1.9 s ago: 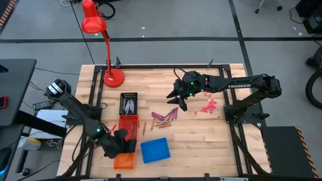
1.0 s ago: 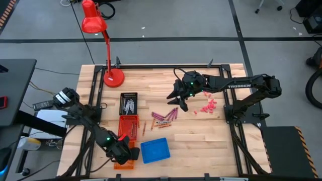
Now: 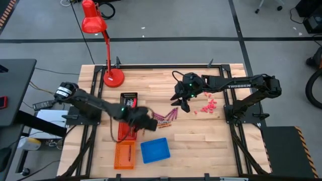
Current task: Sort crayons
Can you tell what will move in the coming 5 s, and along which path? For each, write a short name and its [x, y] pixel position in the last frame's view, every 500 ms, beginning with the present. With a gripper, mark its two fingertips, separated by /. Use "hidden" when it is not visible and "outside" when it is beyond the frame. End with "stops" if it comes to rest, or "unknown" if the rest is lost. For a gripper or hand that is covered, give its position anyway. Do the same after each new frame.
orange crayon: hidden [153, 124] [153, 124] [153, 124] hidden hidden [149, 125] [146, 125] stops
robot's left gripper: [150, 126]/[153, 126] [151, 116]/[154, 117] [154, 120]/[157, 121] [152, 118]/[155, 119] [152, 120]/[155, 121] [150, 122]/[152, 123] [151, 124]/[151, 124] [150, 123]/[151, 123] [161, 110]/[162, 112] [161, 107]/[161, 110] [161, 111]/[161, 114]
robot's right gripper: [171, 105]/[171, 101] [172, 104]/[172, 99] [171, 103]/[171, 98] [171, 103]/[171, 98] [171, 103]/[171, 98] [171, 103]/[171, 98] [171, 103]/[171, 98] [171, 103]/[171, 98] [178, 104]/[178, 100] stops

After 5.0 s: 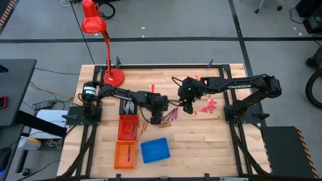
robot's left gripper: [161, 111]/[161, 114] [163, 111]/[162, 114] [169, 110]/[169, 113] [170, 110]/[172, 114] [169, 110]/[171, 114] [167, 111]/[169, 114] [167, 112]/[167, 113] [166, 111]/[167, 112] [164, 111]/[164, 111] [152, 131]/[152, 132] [137, 153]/[138, 153]
robot's right gripper: [179, 106]/[179, 101] [178, 106]/[179, 101] [179, 105]/[180, 101] [183, 97]/[185, 93] [185, 96]/[186, 91] [184, 96]/[186, 91] stops

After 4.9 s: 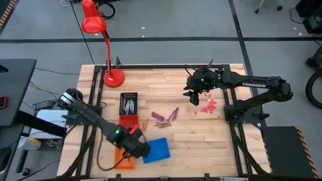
robot's left gripper: [139, 149]/[140, 150] [125, 158]/[127, 158] [122, 149]/[123, 149] [124, 150]/[125, 150] [126, 152]/[129, 153] [129, 153]/[133, 154] [142, 137]/[145, 139] [158, 115]/[160, 119] [167, 103]/[169, 106] [173, 109]/[176, 111] [172, 110]/[174, 112]
robot's right gripper: [183, 95]/[184, 90] [183, 95]/[184, 90] [183, 95]/[184, 90] [183, 95]/[184, 90] [183, 94]/[183, 90] [182, 95]/[182, 90] [181, 95]/[181, 91] [179, 100]/[179, 95] [183, 97]/[184, 93] [189, 94]/[191, 90] [183, 92]/[184, 88]

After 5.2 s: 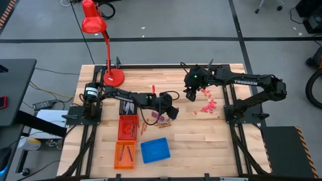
purple crayon: hidden hidden hidden hidden hidden [185, 118] [190, 119] stops
purple crayon: [177, 113] [177, 113] hidden hidden [182, 114] [192, 115] stops
orange crayon: [165, 126] [165, 126] [165, 126] [165, 126] [165, 129] [166, 132] stops
robot's left gripper: [172, 109]/[175, 111] [172, 111]/[174, 113] [170, 111]/[173, 114] [170, 113]/[173, 116] [170, 118]/[171, 121] [169, 116]/[170, 118] [169, 114]/[169, 115] [163, 114]/[163, 114] [150, 130]/[150, 131] [130, 155]/[131, 156] [124, 155]/[125, 156]
robot's right gripper: [183, 92]/[185, 88] [184, 90]/[185, 86] [183, 90]/[185, 86] [183, 91]/[184, 87] [180, 90]/[182, 86] [192, 100]/[194, 96] [194, 104]/[196, 100] [195, 104]/[197, 100] [192, 104]/[194, 100] [187, 102]/[188, 99] [185, 102]/[187, 98]

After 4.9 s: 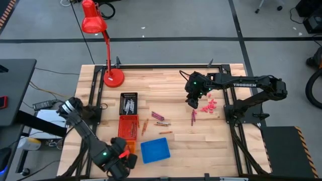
robot's left gripper: [123, 156]/[124, 156] [127, 154]/[127, 154] [129, 149]/[132, 150] [135, 149]/[139, 150] [154, 126]/[158, 128] [169, 110]/[172, 113] [167, 98]/[169, 101] [167, 94]/[169, 97] [166, 95]/[168, 98] [160, 101]/[163, 104] [159, 101]/[161, 105]
robot's right gripper: [186, 102]/[187, 98] [185, 103]/[186, 99] [185, 103]/[186, 99] [187, 104]/[188, 100] [197, 108]/[199, 105] [206, 117]/[208, 113] [211, 120]/[214, 118] [212, 122]/[215, 119] [210, 122]/[213, 118] [212, 127]/[215, 124] [211, 125]/[214, 122]

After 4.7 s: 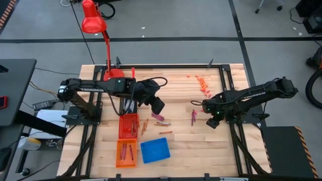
purple crayon: [194, 116] [194, 116] [194, 116] [194, 116] [194, 116] hidden hidden [191, 116] [188, 114] stops
robot's left gripper: [160, 101]/[163, 104] [159, 101]/[161, 105] [161, 104]/[163, 108] [163, 100]/[166, 103] [163, 99]/[166, 102] [163, 100]/[165, 103] [161, 101]/[163, 104] [161, 105]/[164, 108] [164, 109]/[166, 113] [168, 113]/[170, 117] [170, 113]/[172, 117]
robot's right gripper: [213, 128]/[216, 124] [211, 126]/[214, 122] [211, 130]/[214, 127] [209, 127]/[212, 124] [197, 122]/[200, 119] [194, 121]/[197, 118] [194, 120]/[196, 118] [194, 119]/[194, 118] [192, 115]/[192, 114] stops

